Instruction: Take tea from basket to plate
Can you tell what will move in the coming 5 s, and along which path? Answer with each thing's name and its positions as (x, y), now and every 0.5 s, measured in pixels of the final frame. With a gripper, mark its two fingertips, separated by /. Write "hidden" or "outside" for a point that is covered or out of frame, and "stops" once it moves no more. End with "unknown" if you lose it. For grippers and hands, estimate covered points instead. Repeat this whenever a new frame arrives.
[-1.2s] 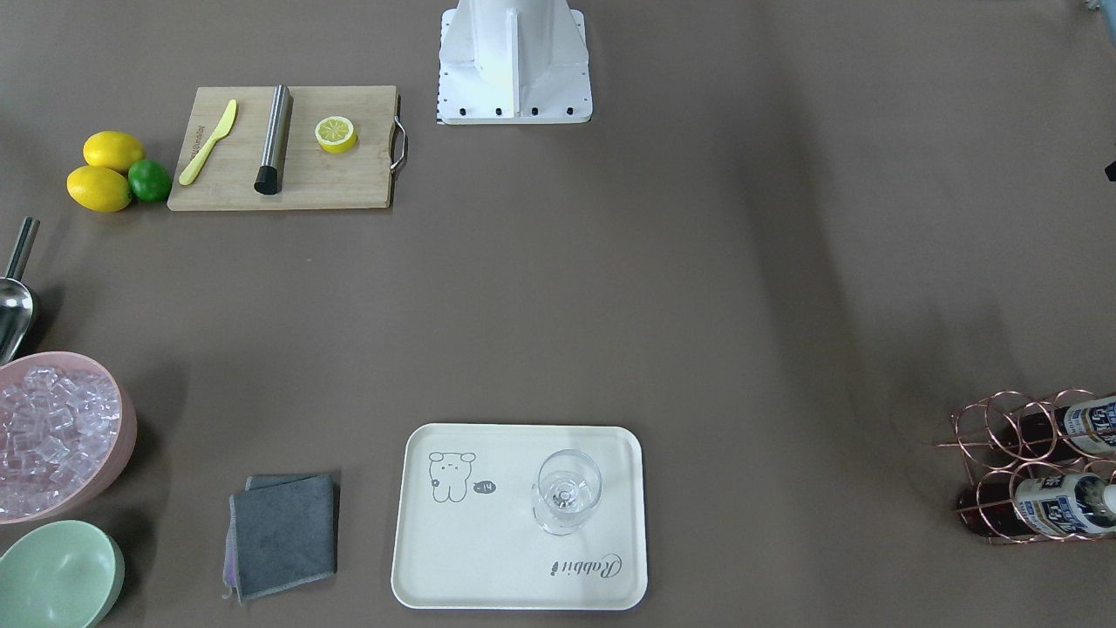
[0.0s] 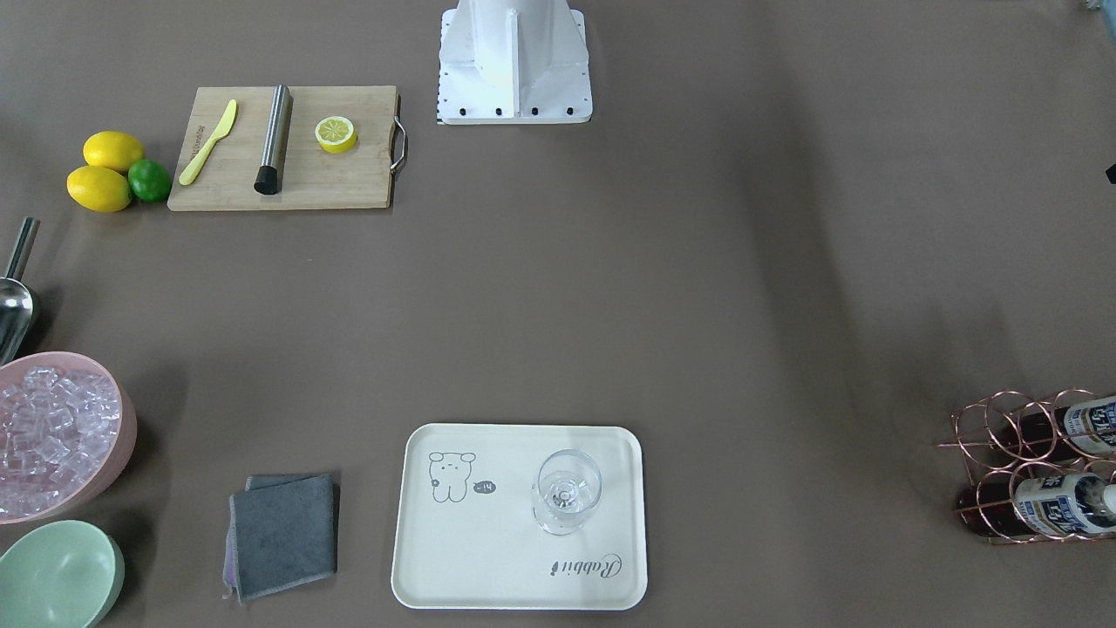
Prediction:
copper wire basket: (1051, 467) (1051, 467) (1051, 467) (1051, 467) (1051, 467) (1051, 467) (1051, 467) (1051, 467) (1053, 464) (1058, 450) (1062, 432)
white-capped tea bottle: (1044, 506) (1044, 506) (1044, 506) (1044, 506) (1044, 506) (1044, 506) (1044, 506) (1044, 506) (1045, 503) (1049, 492) (1050, 478)
white-capped tea bottle: (1071, 429) (1071, 429) (1071, 429) (1071, 429) (1071, 429) (1071, 429) (1071, 429) (1071, 429) (1072, 426) (1079, 412) (1083, 396)
robot's left gripper: outside/(1114, 177) outside/(1114, 176) outside outside outside outside outside outside outside outside outside
robot's right gripper: outside outside outside outside outside outside outside outside outside outside (5, 263)/outside

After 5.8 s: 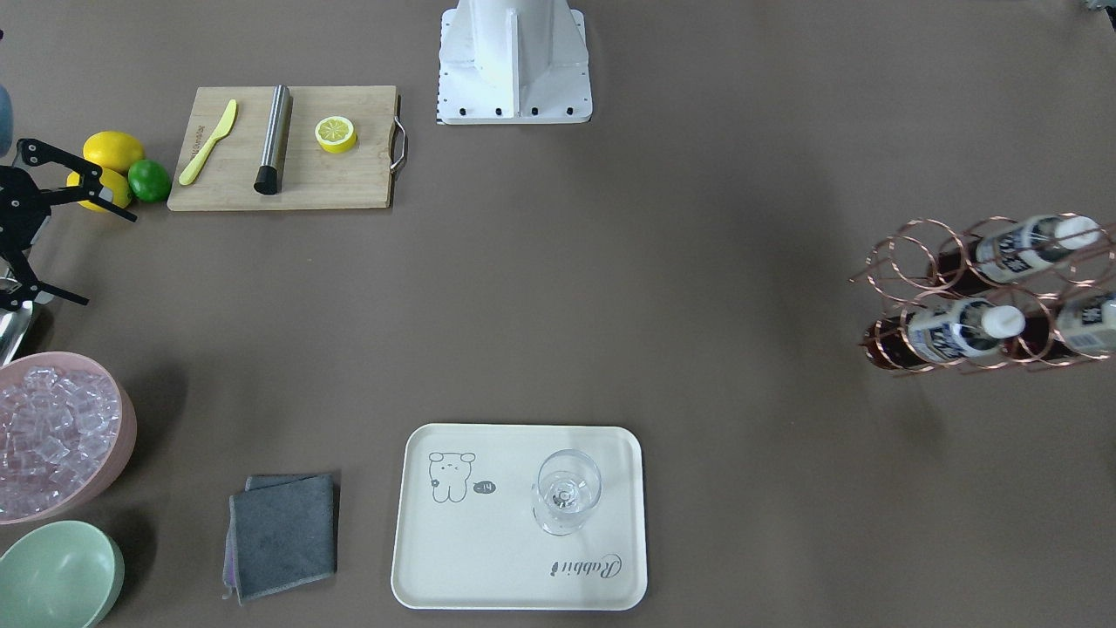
copper wire basket: (997, 293) (782, 264) (579, 237) (553, 230) (531, 226) (537, 249) (543, 247) (548, 244) stops
white-capped tea bottle: (942, 333) (721, 300) (513, 268) (487, 261) (464, 258) (469, 283) (478, 283) (487, 283) stops
white-capped tea bottle: (1011, 253) (795, 226) (591, 200) (562, 196) (538, 195) (542, 216) (545, 213) (548, 209) stops
white-capped tea bottle: (1078, 326) (859, 297) (652, 270) (624, 261) (601, 256) (607, 277) (613, 267) stops
robot's left gripper: outside (817, 177)/(825, 190) (613, 158)/(617, 171) (550, 143)/(553, 155) (543, 148)/(545, 160) (539, 153)/(541, 165) (543, 157)/(544, 169) (546, 154)/(547, 167) (549, 157)/(551, 169) (550, 157)/(552, 170) (561, 157)/(563, 169)
robot's right gripper: (132, 222)/(89, 296) (195, 231)/(154, 309) (232, 250)/(194, 324) (298, 233)/(266, 299) (323, 210)/(293, 277) (331, 203)/(301, 270) (336, 201)/(308, 268) (360, 192)/(336, 259) (432, 191)/(415, 256) (474, 211)/(458, 277) (496, 211)/(480, 275)

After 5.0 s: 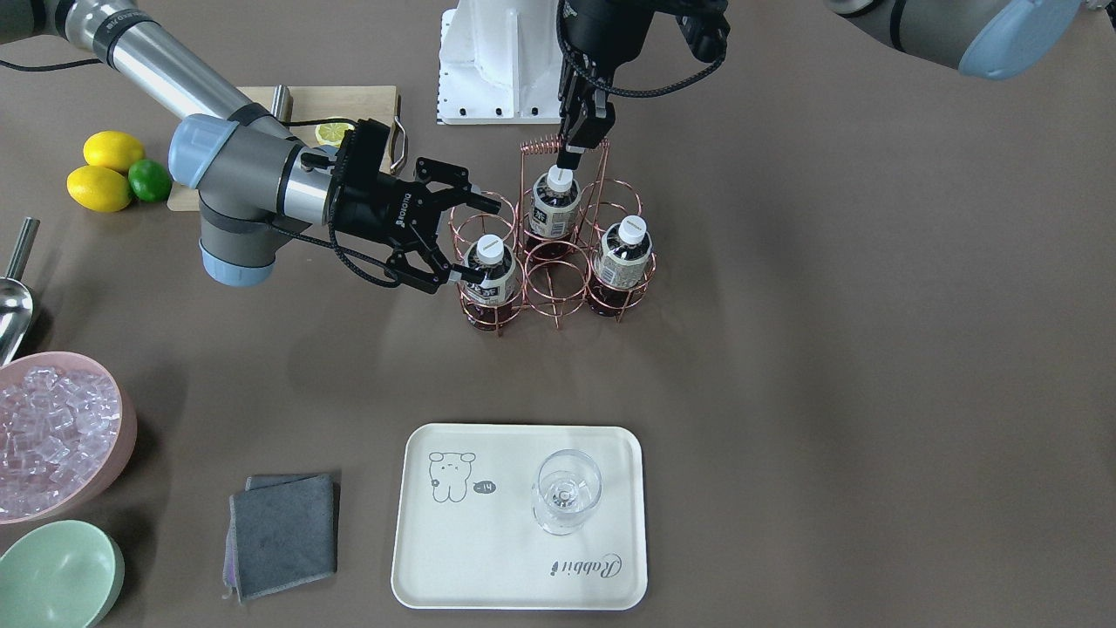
copper wire basket: (553, 246) (560, 243) (568, 240) (572, 238) (564, 242) (556, 246) (558, 243) (560, 240) (604, 259) (772, 343) (939, 427)
white-capped tea bottle: (490, 279) (496, 277) (501, 274) (505, 272) (501, 269) (496, 267) (458, 277) (419, 286) (394, 310) (409, 377) (424, 443)
white-capped tea bottle: (555, 208) (563, 207) (571, 206) (576, 206) (568, 209) (562, 211) (565, 209) (568, 207) (613, 227) (782, 309) (951, 391)
robot's left gripper: (560, 157)/(562, 169) (577, 148)/(580, 161) (582, 146)/(585, 159) (581, 148)/(584, 161) (579, 148)/(582, 161) (576, 147)/(579, 160) (575, 146)/(578, 158) (609, 146)/(613, 160) (748, 182)/(753, 197) (1072, 291)/(1088, 310) outside
robot's right gripper: (495, 211)/(479, 275) (508, 212)/(492, 275) (520, 216)/(506, 273) (533, 223)/(523, 267) (534, 232)/(529, 255) (526, 217)/(519, 243) (510, 178)/(499, 208) (417, 245)/(393, 281) (321, 470)/(281, 509) (421, 521)/(388, 547) (450, 498)/(423, 520)

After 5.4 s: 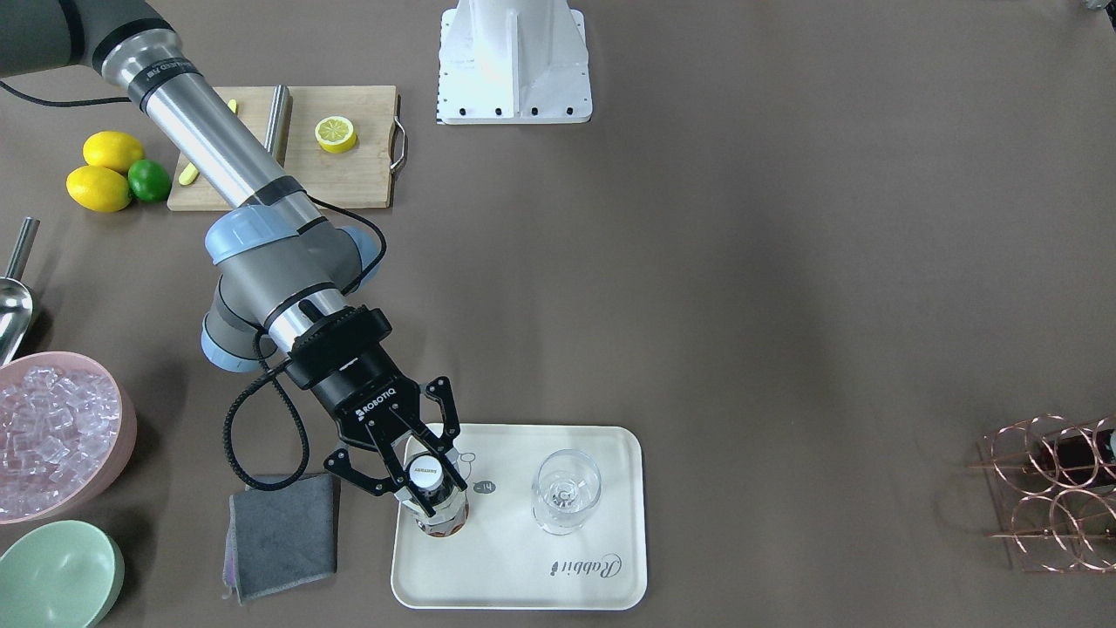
white-capped tea bottle: (436, 495) (445, 486) (453, 476) stops
robot's right gripper: (458, 486)/(432, 508) (467, 474)/(441, 495) (470, 467)/(445, 488) (472, 462)/(446, 482) (473, 460)/(442, 484) (474, 443)/(406, 496) (393, 478)/(305, 554) (290, 482)/(209, 554) (205, 395)/(138, 438) (110, 300)/(54, 312) outside

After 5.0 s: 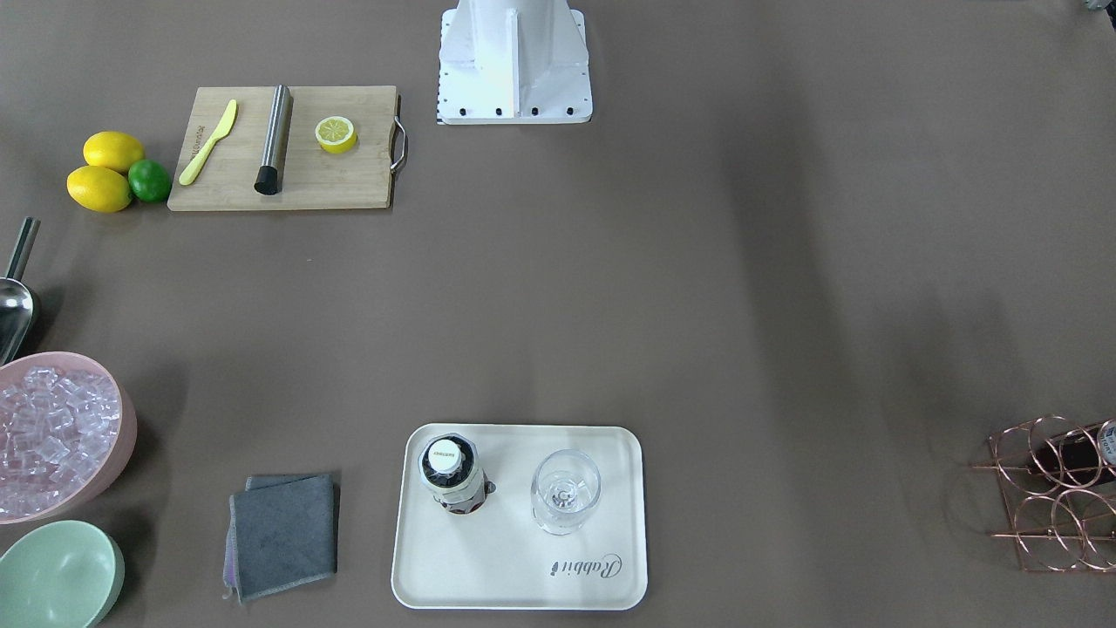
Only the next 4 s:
robot's right gripper: (2, 275)/outside outside outside outside outside outside outside stops

